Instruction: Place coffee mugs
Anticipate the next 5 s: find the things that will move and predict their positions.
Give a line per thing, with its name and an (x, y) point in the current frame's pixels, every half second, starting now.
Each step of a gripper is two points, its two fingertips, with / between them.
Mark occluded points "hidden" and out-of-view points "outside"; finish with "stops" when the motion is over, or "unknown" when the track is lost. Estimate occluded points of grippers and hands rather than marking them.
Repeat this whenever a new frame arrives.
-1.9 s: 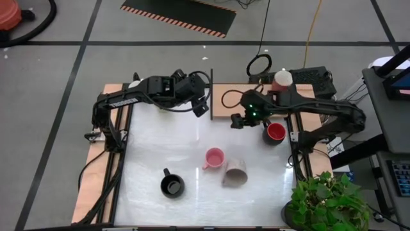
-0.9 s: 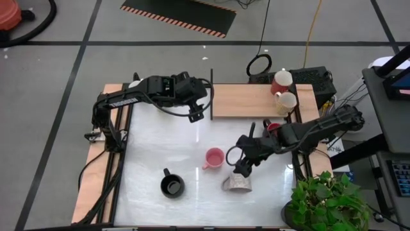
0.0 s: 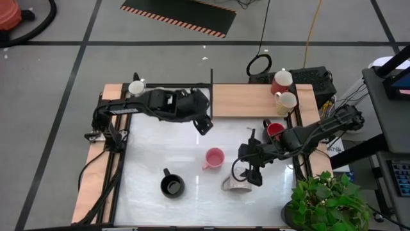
grey marbled mug: (238, 180) (238, 180) (238, 180) (238, 180) (238, 180) (238, 179) (238, 177) (238, 174) (236, 172) (231, 169) (229, 167)
robot's left gripper: (201, 104)/(211, 117) (205, 121)/(215, 134) (206, 118)/(214, 132) (205, 117)/(215, 131) (206, 118)/(215, 131) (206, 117)/(216, 130) (206, 118)/(215, 132) (206, 124)/(215, 139) stops
robot's right gripper: (240, 174)/(241, 161) (243, 177)/(242, 163) (244, 175)/(244, 161) (246, 186)/(243, 172) (247, 183)/(242, 169) (247, 193)/(241, 179) (244, 199)/(238, 185) (245, 181)/(242, 168) (247, 171)/(246, 158) (239, 169)/(237, 156) (238, 165)/(236, 152)

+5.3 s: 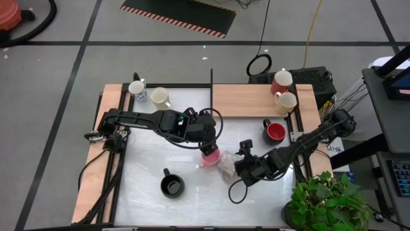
grey marbled mug: (229, 166) (228, 167) (227, 168) (227, 168) (227, 168) (227, 168) (226, 159) (224, 145) (222, 125) (227, 86) (241, 72)
robot's left gripper: (206, 122)/(215, 137) (206, 124)/(215, 138) (206, 127)/(214, 142) (202, 131)/(210, 146) (203, 124)/(211, 139) (204, 126)/(211, 142) (202, 131)/(210, 146) (199, 124)/(207, 139) (190, 92)/(199, 108) (178, 54)/(190, 69) (174, 51)/(187, 64)
robot's right gripper: (237, 163)/(235, 153) (228, 166)/(227, 160) (229, 170)/(226, 161) (230, 172)/(228, 163) (235, 182)/(231, 171) (230, 173)/(227, 165) (226, 164)/(226, 164) (225, 145)/(225, 145) (228, 111)/(228, 110) (237, 79)/(237, 79) (253, 66)/(253, 66)

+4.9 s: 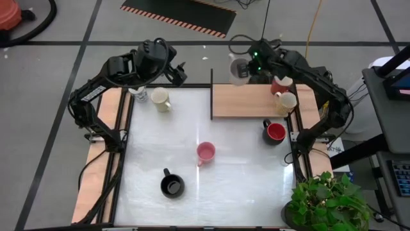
grey marbled mug: (240, 71) (249, 74) (252, 77) (256, 80) (260, 83) (263, 89) stops
potted green plant: (325, 204) (330, 203) (332, 202) (334, 201) (336, 200) (333, 201) stops
robot's left gripper: (172, 50)/(185, 63) (178, 54)/(190, 67) (178, 55)/(190, 66) (176, 56)/(189, 68) (176, 57)/(188, 69) (177, 62)/(188, 75) (179, 65)/(189, 78) (180, 65)/(190, 79) (181, 67)/(190, 80) (173, 82)/(182, 92) (171, 78)/(178, 90)
robot's right gripper: (250, 67)/(250, 67) (258, 70)/(259, 70) (266, 71)/(267, 71) (267, 76)/(268, 76) (270, 78)/(270, 78) (271, 85)/(272, 85) (272, 82)/(273, 82) (269, 81)/(274, 81) (260, 74)/(270, 75) (244, 74)/(253, 73) (230, 87)/(236, 84)

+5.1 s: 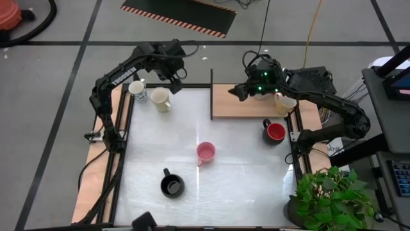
pale green mug: (161, 99) (161, 99) (161, 99) (161, 99) (161, 99) (161, 99) (161, 101) (161, 102) (178, 86) (194, 84) (203, 91)
robot's left gripper: (169, 75)/(176, 87) (160, 68)/(168, 79) (164, 71)/(172, 82) (159, 88)/(165, 99) (162, 83)/(167, 94) (155, 89)/(163, 98) (157, 102)/(162, 112) (163, 112)/(164, 114) (179, 92)/(179, 93) (191, 87)/(192, 88) (204, 99)/(204, 100)
robot's right gripper: (229, 90)/(234, 87) (229, 101)/(233, 97) (233, 99)/(237, 93) (233, 93)/(239, 86) (236, 86)/(243, 80) (238, 81)/(246, 76) (238, 78)/(245, 74) (237, 78)/(244, 74) (235, 74)/(241, 72) (233, 80)/(237, 75) (231, 91)/(234, 85)

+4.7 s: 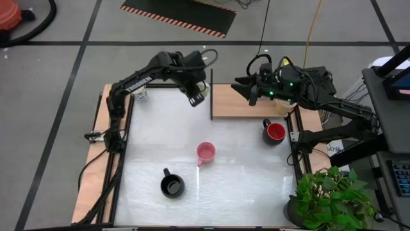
pale green mug: (200, 88) (206, 92) (212, 80) (222, 68) (225, 69) (226, 77) (227, 83) (227, 88) (229, 93) (233, 93) (242, 86)
robot's left gripper: (196, 94)/(197, 94) (203, 98)/(204, 99) (206, 87)/(206, 88) (219, 72)/(219, 73) (218, 79)/(218, 80) (221, 85)/(222, 86) (223, 89)/(223, 90) (223, 85)/(224, 90) (201, 63)/(209, 72) (183, 57)/(190, 65) (185, 64)/(191, 74)
robot's right gripper: (232, 85)/(235, 79) (231, 93)/(234, 87) (236, 77)/(243, 74) (238, 72)/(246, 70) (234, 80)/(241, 71) (229, 84)/(234, 77) (228, 85)/(232, 78) (232, 84)/(233, 82) (234, 82)/(234, 82) (250, 79)/(250, 79) (258, 78)/(258, 78)

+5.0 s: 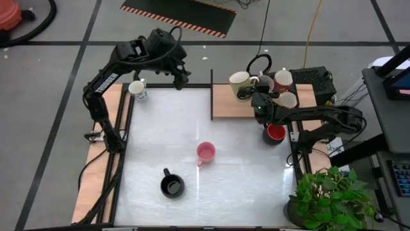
pale green mug: (242, 86) (236, 92) (235, 94) (237, 96) (236, 91) (238, 87) stops
robot's left gripper: (185, 64)/(191, 74) (185, 67)/(190, 77) (184, 73)/(188, 83) (184, 72)/(189, 82) (183, 71)/(188, 81) (182, 72)/(187, 82) (184, 70)/(190, 79) (188, 68)/(194, 76) stops
robot's right gripper: (258, 78)/(258, 78) (251, 83)/(251, 83) (250, 86)/(250, 86) (252, 88)/(252, 88) (248, 89)/(252, 89) (241, 98)/(244, 97) (238, 100)/(240, 100) (246, 100)/(247, 100) (247, 101)/(249, 102) (242, 95)/(246, 103) (232, 69)/(237, 74)

